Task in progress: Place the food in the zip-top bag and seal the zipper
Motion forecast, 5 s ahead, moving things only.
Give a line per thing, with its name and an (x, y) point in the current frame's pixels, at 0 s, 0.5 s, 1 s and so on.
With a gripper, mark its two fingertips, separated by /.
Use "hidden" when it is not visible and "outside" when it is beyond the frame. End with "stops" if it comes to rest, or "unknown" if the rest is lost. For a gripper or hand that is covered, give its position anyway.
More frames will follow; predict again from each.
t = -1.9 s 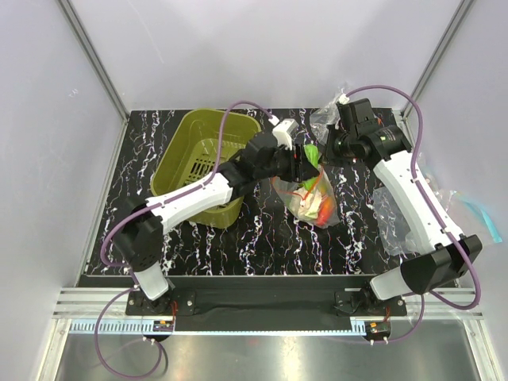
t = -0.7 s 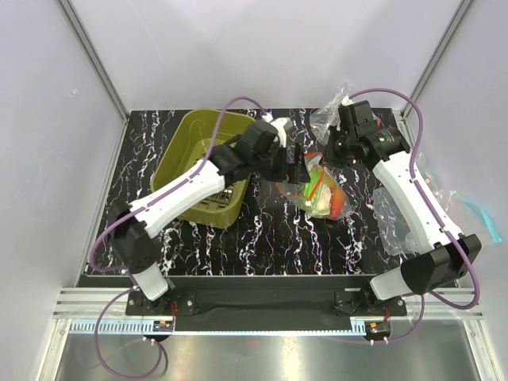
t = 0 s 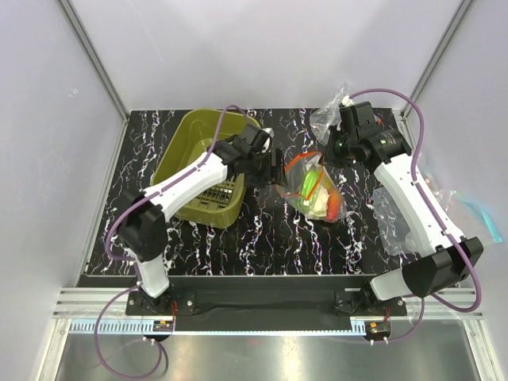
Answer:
clear zip-top bag with orange zipper: (313, 189) (301, 176) (301, 175) (296, 188) (280, 193) (278, 193) (277, 194) (282, 189) (292, 188) stops
green toy vegetable: (310, 187) (300, 173) (302, 171) (298, 183) (287, 187) (288, 188) (287, 187) (290, 188) (297, 182) stops
white toy cauliflower: (317, 201) (301, 191) (303, 194) (294, 204) (268, 205) (269, 206) (269, 206) (274, 203) (289, 204) stops
red toy fruit: (333, 206) (302, 204) (300, 212) (289, 220) (251, 213) (250, 212) (250, 211) (257, 213) (275, 221) (278, 221) (282, 223)
yellow-orange toy fruit: (329, 190) hidden hidden (261, 179) (264, 183) (264, 183) (264, 183) (269, 185) hidden hidden hidden
robot's left gripper: (265, 186)/(286, 185) (285, 181)/(285, 181) (286, 157)/(286, 157) (286, 169)/(286, 169) (283, 173)/(283, 173) (282, 171)/(282, 171) (280, 172)/(280, 172) (273, 172)/(292, 174) (266, 200)/(287, 214) (274, 203)/(294, 222) (275, 202)/(294, 218)
robot's right gripper: (321, 162)/(321, 162) (320, 163)/(320, 163) (323, 164)/(323, 164) (306, 174)/(306, 174) (298, 188)/(316, 191) (299, 201)/(323, 204) (296, 201)/(319, 207) (309, 193)/(309, 193) (311, 186)/(311, 186) stops

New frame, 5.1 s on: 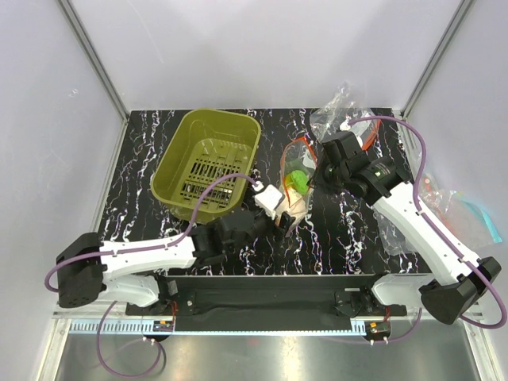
clear zip-top bag with orange zipper: (295, 185) (295, 186) (293, 200) (301, 225) (305, 230) (305, 230) (305, 230) (302, 231) (294, 234) (277, 232) (263, 234)
green toy vegetable: (298, 182) (298, 183) (301, 200) (312, 226) (317, 234) (317, 231) (317, 230) (313, 232) (304, 240) (286, 241) (275, 244)
white toy cauliflower: (292, 206) (294, 210) (282, 215) (289, 237) (290, 240) (291, 240) (291, 240) (287, 240) (276, 242) (259, 236) (246, 240)
red toy fruit: (283, 223) (287, 227) (267, 227) (271, 249) (270, 249) (271, 251) (271, 250) (266, 249) (254, 248) (238, 240) (228, 244)
yellow-orange toy fruit: hidden hidden hidden hidden hidden hidden hidden hidden (295, 233) (282, 242) (272, 253)
robot's left gripper: (276, 202)/(294, 217) (287, 206)/(290, 209) (279, 204)/(279, 204) (289, 221)/(289, 221) (290, 225)/(290, 225) (291, 224)/(291, 224) (291, 223)/(291, 223) (285, 224)/(285, 224) (276, 224)/(276, 224) (254, 215)/(254, 215) (233, 216)/(233, 216)
robot's right gripper: (310, 183)/(310, 183) (310, 184)/(310, 184) (314, 190)/(325, 191) (292, 209)/(296, 196) (289, 220)/(289, 206) (283, 214)/(283, 203) (282, 214)/(281, 205) (281, 211)/(281, 211) (283, 216)/(283, 216) (291, 219)/(291, 219) (306, 223)/(306, 223)

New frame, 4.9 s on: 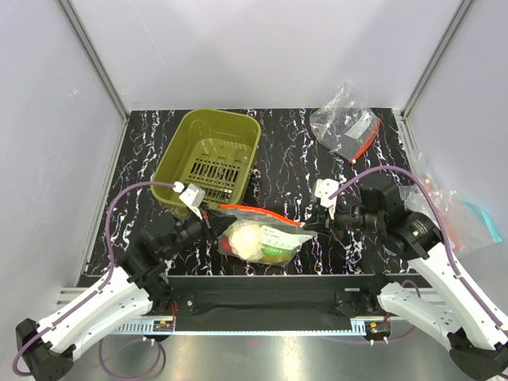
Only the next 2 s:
clear zip-top bag with orange zipper: (264, 235) (258, 230) (255, 213) (254, 204) (253, 202)
green toy vegetable: (275, 245) (271, 237) (270, 212) (268, 199) (268, 198)
white toy cauliflower: (247, 240) (242, 239) (248, 228) (252, 222) (252, 221)
red toy fruit: (229, 244) (225, 246) (242, 246) (250, 243) (251, 242)
yellow-orange toy fruit: (272, 254) (271, 250) (275, 225) (276, 212) (276, 211)
robot's left gripper: (235, 216)/(235, 216) (225, 217)/(225, 217) (229, 213)/(230, 213) (206, 199)/(230, 207) (169, 185)/(199, 183)
robot's right gripper: (304, 224)/(304, 224) (312, 215)/(312, 215) (284, 166)/(284, 166) (278, 146)/(300, 132) (334, 149)/(364, 158)

